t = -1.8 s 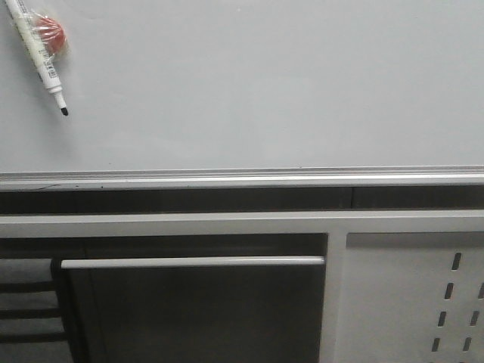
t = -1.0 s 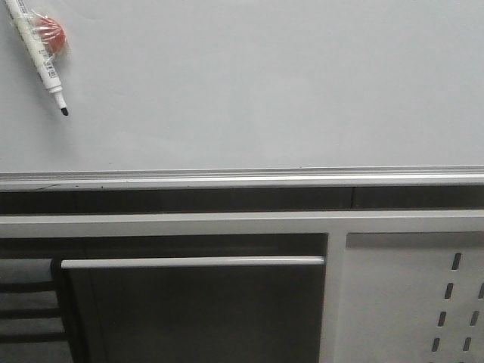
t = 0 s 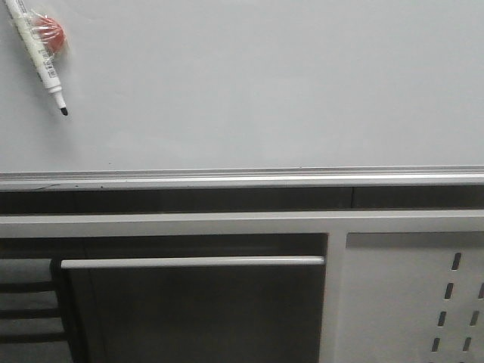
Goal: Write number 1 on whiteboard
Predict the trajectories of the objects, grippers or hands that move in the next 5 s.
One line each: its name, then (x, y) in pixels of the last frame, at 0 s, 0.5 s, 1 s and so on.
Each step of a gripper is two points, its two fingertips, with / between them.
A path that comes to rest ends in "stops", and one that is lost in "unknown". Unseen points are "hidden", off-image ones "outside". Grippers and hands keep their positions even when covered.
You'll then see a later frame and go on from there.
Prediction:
white marker with taped red magnet: (28, 32) (28, 32) (28, 32) (28, 32) (28, 32) (28, 32) (28, 32) (28, 32) (28, 30) (109, 43) (209, 105)
robot's left gripper: outside outside outside outside outside outside (8, 49)/(36, 35) (26, 52)/(46, 43) (35, 47)/(41, 45) (107, 53)/(112, 51) (198, 184)/(200, 192)

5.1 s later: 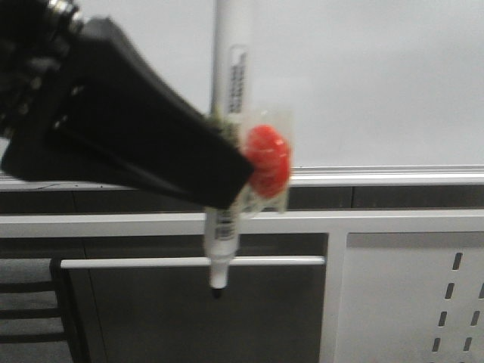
white marker with taped red magnet: (228, 119) (276, 98) (248, 106) (233, 106) (226, 99) (231, 98) (243, 101) (293, 69) (377, 21) (406, 1) (442, 0)
robot's left gripper: (220, 177)/(223, 185) (258, 155)/(262, 162) (218, 190)/(218, 199) (187, 157)/(187, 164) (199, 132)/(200, 138) (199, 131)/(200, 137) (199, 125)/(201, 145) (125, 19)/(146, 18) outside outside outside

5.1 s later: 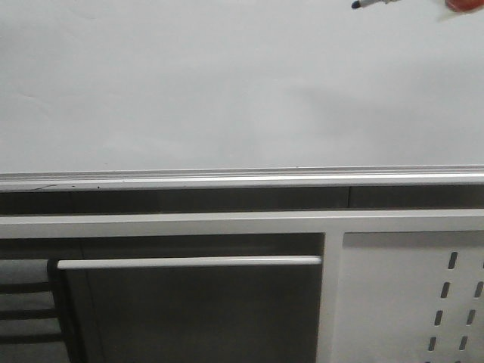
white marker with taped red magnet: (451, 0) (417, 0) (333, 3) (280, 2) hidden hidden (270, 72) (250, 21) (191, 2) (129, 0) (114, 0)
robot's left gripper: outside outside outside outside outside outside outside outside outside outside (115, 13)/(110, 17)
robot's right gripper: outside outside outside outside outside outside (347, 20)/(356, 16) outside outside outside outside

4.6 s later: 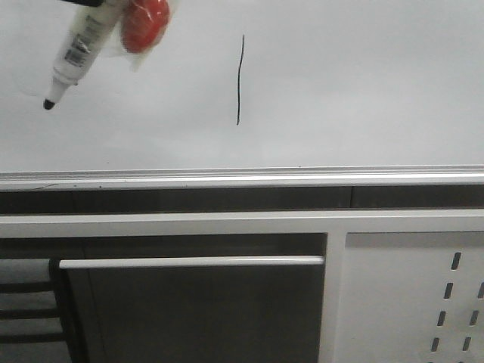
white marker with taped red magnet: (117, 0) (114, 0) (110, 0) (100, 0) (66, 0) (31, 0) (9, 0) (42, 0) (61, 6) (68, 16) (66, 20)
robot's left gripper: outside (115, 12)/(110, 15) (111, 18)/(107, 21) outside/(111, 1) outside outside outside outside (77, 5)/(88, 4) (72, 8)/(94, 6) (59, 14)/(107, 9)

